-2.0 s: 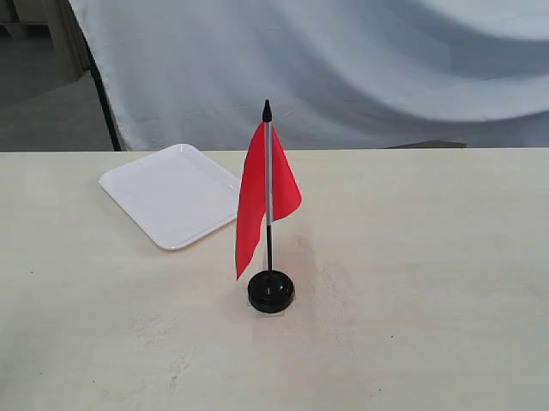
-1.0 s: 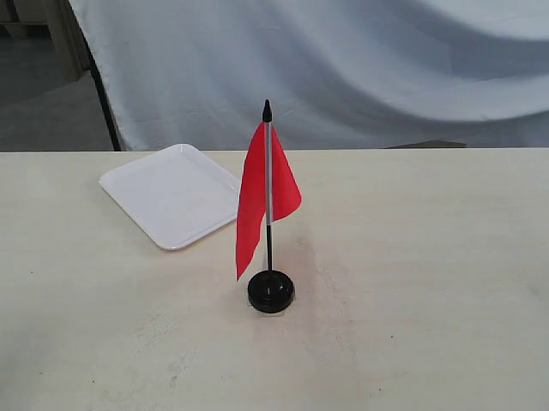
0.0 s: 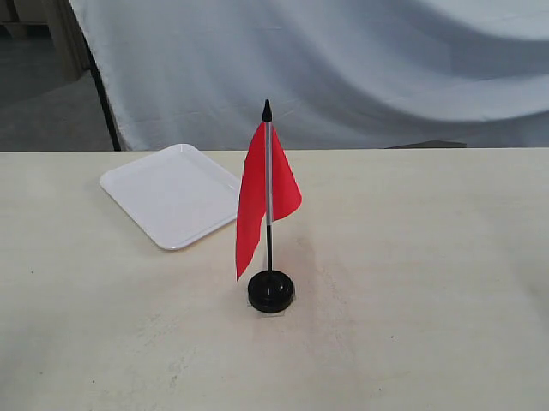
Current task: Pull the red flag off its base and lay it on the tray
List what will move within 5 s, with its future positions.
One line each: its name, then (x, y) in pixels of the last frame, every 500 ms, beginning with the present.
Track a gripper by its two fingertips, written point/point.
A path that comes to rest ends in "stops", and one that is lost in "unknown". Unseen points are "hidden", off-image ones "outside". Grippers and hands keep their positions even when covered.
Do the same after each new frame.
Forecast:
red flag on pole: (266, 189) (266, 189) (266, 189) (266, 189) (266, 189) (263, 189) (271, 189) (260, 115) (195, 134) (180, 151) (175, 158)
robot's right gripper: outside (421, 189)/(421, 189) (318, 250)/(318, 250) (286, 261)/(315, 232) (276, 267)/(309, 232) (243, 248)/(283, 211) (254, 243)/(256, 242) (255, 175)/(257, 174) (240, 183)/(241, 182) (231, 179)/(232, 178) (223, 188)/(226, 186)

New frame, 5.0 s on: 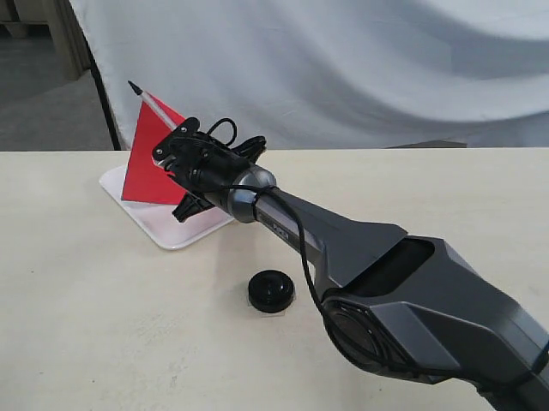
red flag on pole: (175, 158) (203, 187) stops
robot's right gripper: (223, 188)/(226, 186) (214, 194)/(230, 180) (218, 185)/(219, 184) (198, 225)/(198, 225) (277, 228)/(277, 228) outside outside outside outside outside outside

